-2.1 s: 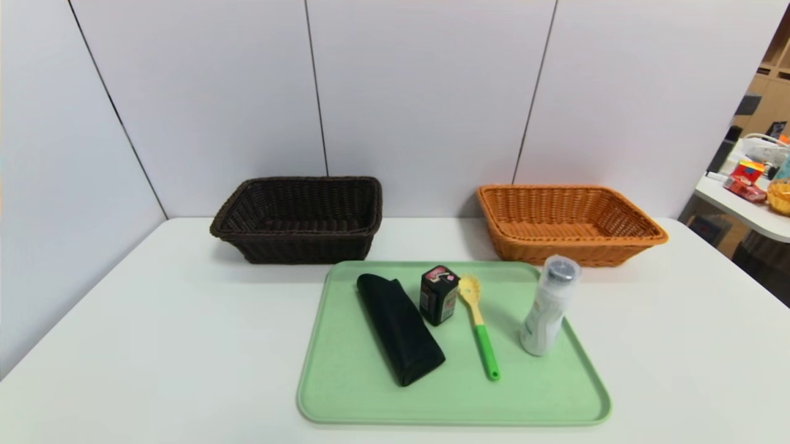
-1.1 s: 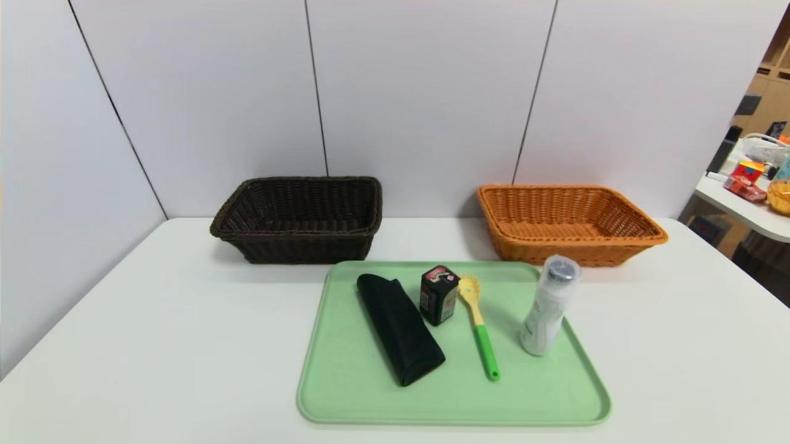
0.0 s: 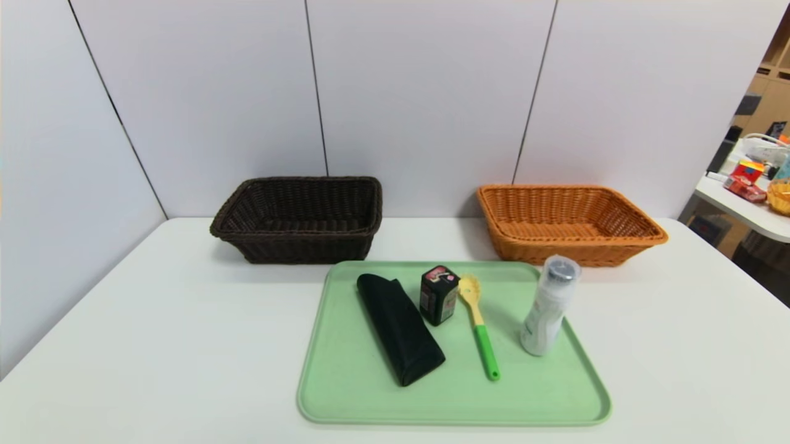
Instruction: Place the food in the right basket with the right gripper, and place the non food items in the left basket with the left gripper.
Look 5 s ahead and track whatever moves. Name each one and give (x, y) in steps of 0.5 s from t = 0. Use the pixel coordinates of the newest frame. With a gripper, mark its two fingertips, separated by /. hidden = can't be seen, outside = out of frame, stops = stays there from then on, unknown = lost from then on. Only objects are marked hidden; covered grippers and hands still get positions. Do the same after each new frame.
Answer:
robot's left gripper: outside outside outside/(34, 335) (53, 256)/(135, 267) (158, 255)/(228, 272) (192, 263)/(258, 282) stops
robot's right gripper: outside outside outside (767, 303)/outside (690, 324)/(747, 290) (631, 325)/(682, 289) (582, 317)/(630, 284) (554, 320)/(600, 286) (537, 328)/(581, 296) (517, 331)/(560, 301) (514, 314)/(559, 285)

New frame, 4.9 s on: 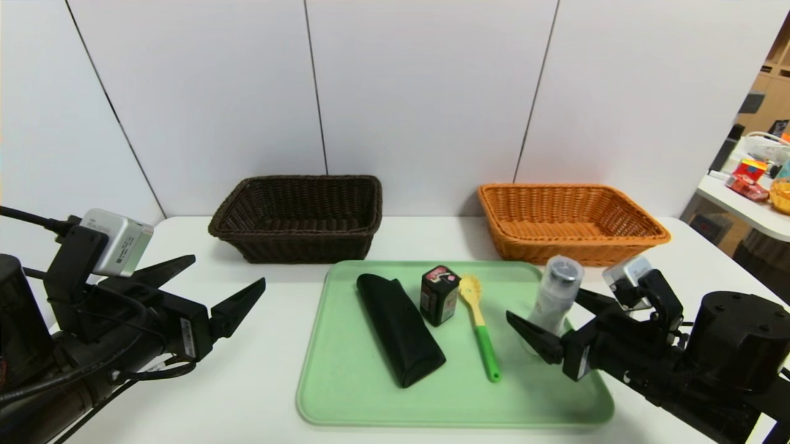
white bottle with clear cap: (549, 307) (549, 307) (549, 307) (550, 307) (554, 305) (555, 305) (552, 294) (558, 264) (563, 207) (518, 170) (474, 145)
robot's right gripper: (513, 317)/(558, 288) (515, 297)/(563, 271) (516, 290)/(564, 266) (515, 284)/(564, 261) (526, 281)/(552, 268) (528, 285)/(548, 274) (524, 271)/(545, 261) (528, 240)/(551, 230) (526, 182)/(550, 173) (485, 140)/(509, 131) (439, 117)/(463, 109)

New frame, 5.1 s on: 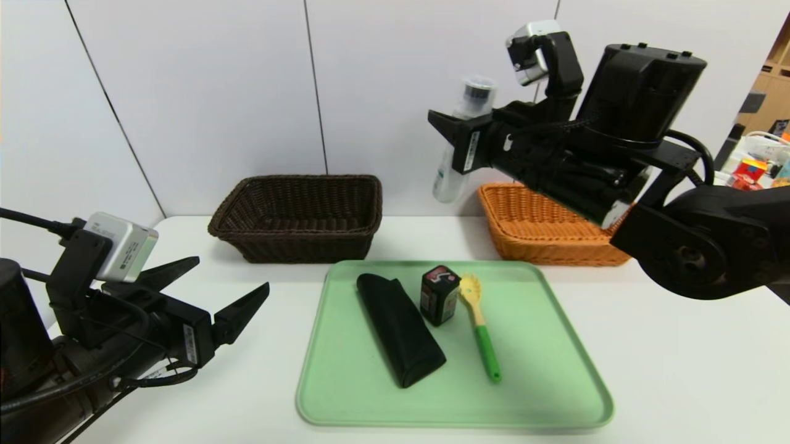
white bottle with clear cap: (463, 139) (407, 133) (362, 142) (356, 160) (350, 178) (349, 193) (347, 204) stops
robot's left gripper: (200, 265)/(266, 288) (199, 270)/(264, 294) (200, 273)/(265, 297) (201, 274)/(266, 298) (199, 281)/(264, 306) (199, 281)/(264, 305) (198, 280)/(264, 304) (198, 282)/(263, 307) (195, 279)/(261, 304) (192, 283)/(258, 308) (193, 286)/(259, 313)
robot's right gripper: (427, 115)/(451, 108) (370, 109)/(394, 102) (332, 120)/(355, 113) (318, 157)/(339, 149) (323, 167)/(343, 158) (330, 163)/(357, 151) (329, 160)/(369, 143) (345, 175)/(389, 154) (385, 185)/(434, 158) (443, 206)/(498, 172) (473, 251)/(527, 213)

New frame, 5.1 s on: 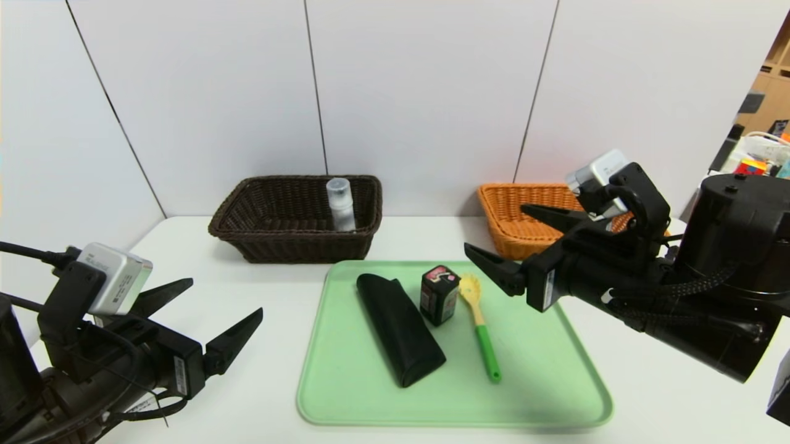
robot's right gripper: (474, 257)/(529, 218) (483, 301)/(535, 257) (483, 316)/(534, 269) (461, 315)/(511, 271) (437, 309)/(484, 267) (425, 306)/(470, 268) (422, 304)/(465, 268) (416, 300)/(458, 265) (414, 300)/(456, 266) (421, 292)/(453, 267) (429, 286)/(446, 273)

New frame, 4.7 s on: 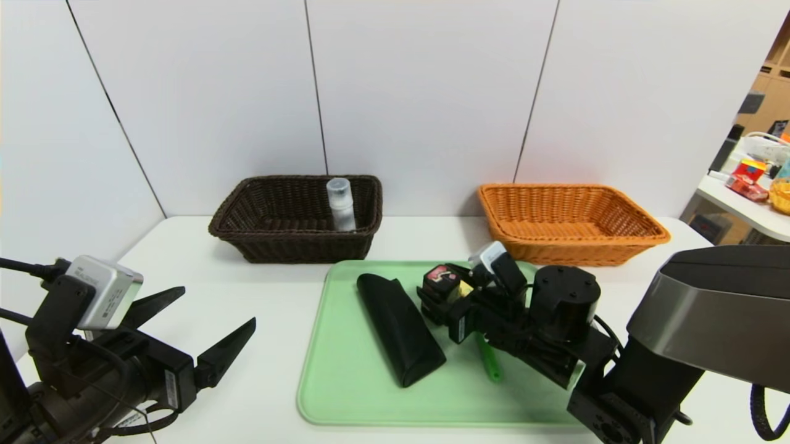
small black box with pink label: (441, 294) (445, 290) (449, 271) (472, 238) (499, 203) (524, 170) (539, 165) (553, 181) (552, 201) (553, 207) (568, 221)
robot's right gripper: (426, 289)/(449, 271) (429, 286)/(446, 272) (431, 265)/(449, 250) (448, 231)/(469, 215) (491, 179)/(513, 166) (508, 159)/(530, 149) (530, 158)/(550, 150) (542, 175)/(561, 168) (540, 194)/(558, 188) (540, 200)/(559, 195) (534, 202)/(568, 192)

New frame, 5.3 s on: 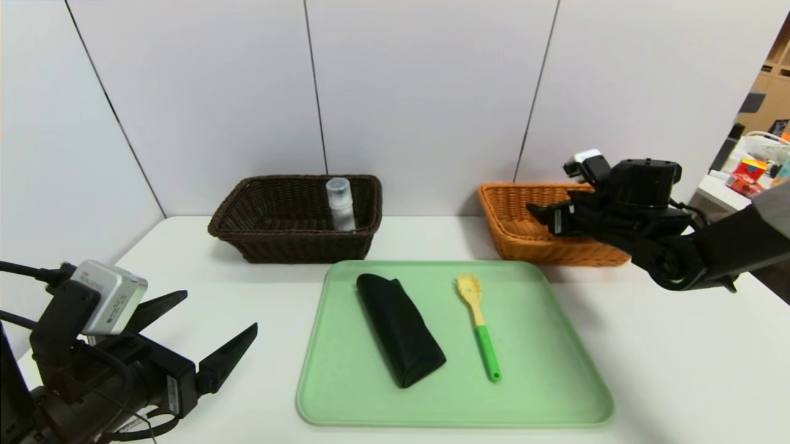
robot's right gripper: (533, 207)/(572, 195) (547, 185)/(596, 168) (578, 179)/(638, 156) (576, 250)/(635, 226) (528, 302)/(584, 275) (494, 308)/(551, 285) (472, 299)/(530, 279) (472, 308)/(532, 287) (470, 312)/(534, 297) (448, 307)/(512, 299) (442, 315)/(502, 307)

